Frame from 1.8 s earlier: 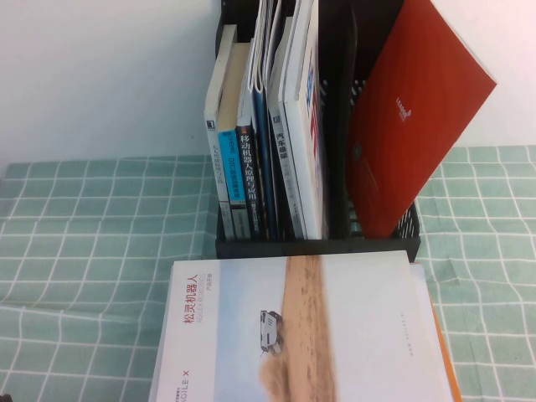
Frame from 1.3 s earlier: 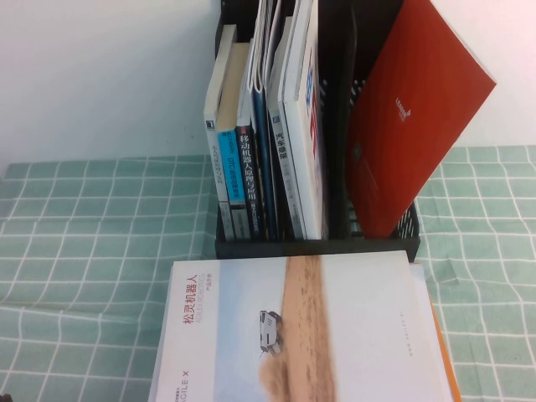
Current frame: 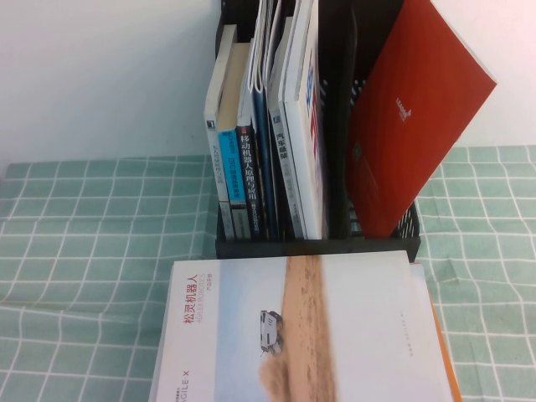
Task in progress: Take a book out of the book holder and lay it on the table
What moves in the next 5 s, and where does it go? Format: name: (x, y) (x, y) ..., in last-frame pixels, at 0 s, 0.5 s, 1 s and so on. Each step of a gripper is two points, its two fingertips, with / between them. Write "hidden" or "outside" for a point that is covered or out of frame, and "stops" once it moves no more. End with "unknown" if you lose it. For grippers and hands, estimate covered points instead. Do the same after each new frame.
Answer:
red and white book: (412, 115) (412, 115) (412, 115) (412, 115) (412, 115) (412, 115) (412, 115) (412, 115) (412, 115) (412, 115) (400, 109)
robot's left gripper: outside outside outside (89, 189)/(89, 189) (302, 146)/(302, 146) (448, 171)/(448, 171) (406, 161)/(406, 161) (403, 166)/(403, 166) (392, 161)/(393, 161) (381, 162)/(384, 162) (349, 163)/(381, 162)
robot's right gripper: outside outside outside outside outside outside outside outside (493, 169)/(531, 157) (420, 160)/(453, 151) (411, 132)/(417, 131)

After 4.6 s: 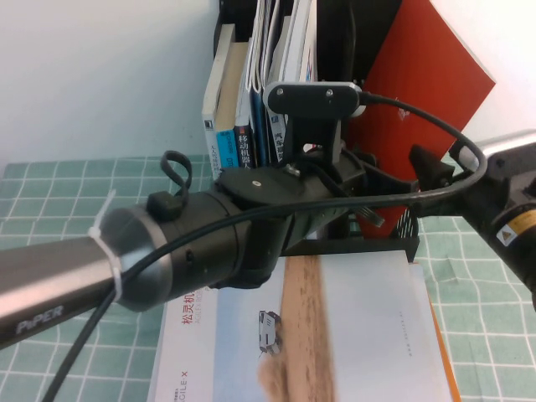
red and white book: (412, 115) (397, 107) (400, 99) (388, 121) (351, 188) (315, 256) (305, 296) (301, 330) (300, 337) stops
robot's left gripper: (373, 166)/(385, 166) (349, 163)/(381, 162) (369, 147)/(373, 147) (417, 66)/(417, 66) outside (465, 385)/(465, 386) (366, 374)/(366, 375) (352, 312)/(353, 313) (327, 196)/(327, 196) (235, 130)/(235, 131) (185, 263)/(185, 263)
robot's right gripper: (415, 150)/(448, 142) (402, 135)/(404, 134) (387, 138)/(388, 137) (446, 66)/(447, 65) outside (386, 263)/(387, 261) (266, 340)/(266, 338) (247, 387)/(246, 376) outside/(290, 356) (391, 385)/(394, 372) outside

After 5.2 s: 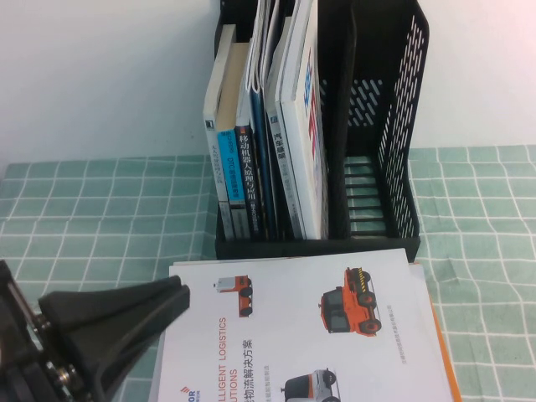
robot's left gripper: (192, 291)/(193, 291) (111, 160)/(111, 160) (119, 163)/(119, 163) (133, 179)/(133, 179) (133, 179)/(133, 179) (17, 230)/(17, 230) outside (0, 370)/(1, 370) (5, 398)/(5, 398) outside outside

